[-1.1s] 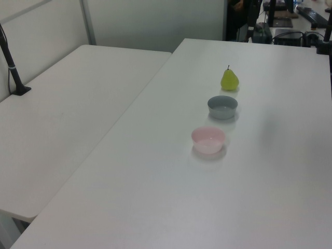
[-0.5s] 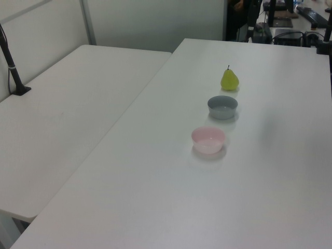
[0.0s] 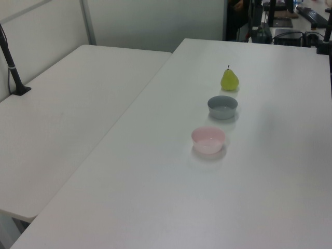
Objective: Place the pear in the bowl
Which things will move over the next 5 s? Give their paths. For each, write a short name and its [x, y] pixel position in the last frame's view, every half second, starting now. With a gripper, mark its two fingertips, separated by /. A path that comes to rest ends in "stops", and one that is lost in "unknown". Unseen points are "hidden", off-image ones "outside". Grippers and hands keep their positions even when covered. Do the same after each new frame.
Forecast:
green pear: [230, 80] [230, 80] [230, 80] [230, 80] [230, 79] [230, 72] [236, 49] [241, 35] [240, 34] [236, 47] [229, 62]
gripper: [251, 28]/[253, 36] [254, 21]/[258, 30] [244, 33]/[245, 43] [234, 62]/[231, 73] [232, 75]/[230, 84] [233, 72]/[230, 79] [240, 46]/[237, 53] [243, 35]/[242, 41] [243, 33]/[242, 39] [237, 48]/[238, 53] [229, 59]/[232, 65]

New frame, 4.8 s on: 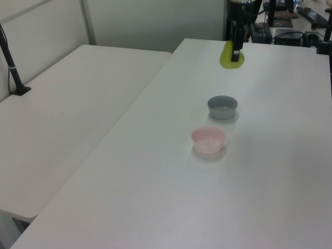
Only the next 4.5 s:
green pear: [232, 56] [221, 76] [214, 99] [211, 123] [210, 128] [210, 133] stops
gripper: [232, 56]/[234, 61] [222, 73]/[225, 80] [213, 97]/[216, 105] [211, 120]/[213, 129] [210, 125]/[212, 135] [210, 120]/[211, 134] [223, 85]/[223, 96] [261, 35]/[258, 43] [259, 22]/[254, 30] [256, 26]/[253, 34]

